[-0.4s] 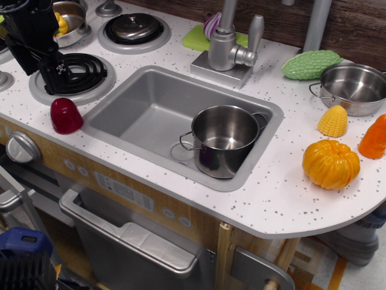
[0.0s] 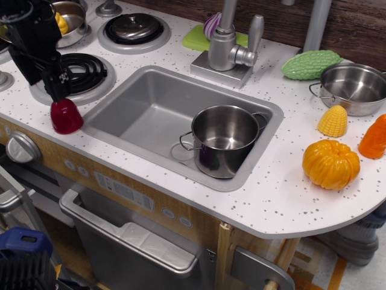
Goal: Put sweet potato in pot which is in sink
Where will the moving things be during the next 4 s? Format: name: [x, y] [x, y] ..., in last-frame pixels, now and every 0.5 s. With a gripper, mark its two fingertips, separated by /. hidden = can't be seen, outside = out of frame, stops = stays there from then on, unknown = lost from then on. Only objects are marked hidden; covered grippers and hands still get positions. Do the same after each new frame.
dark red sweet potato piece: [66, 117] [66, 117] [66, 117] [66, 117] [69, 117] [79, 106] [121, 89] [178, 88] [202, 91]
black robot gripper: [33, 84]/[59, 101] [41, 91]/[67, 108] [49, 99]/[76, 115] [52, 108]/[81, 123] [54, 117]/[80, 128] [65, 105]/[92, 117] [107, 90]/[135, 100] [163, 91]/[192, 98] [186, 95]/[217, 101]

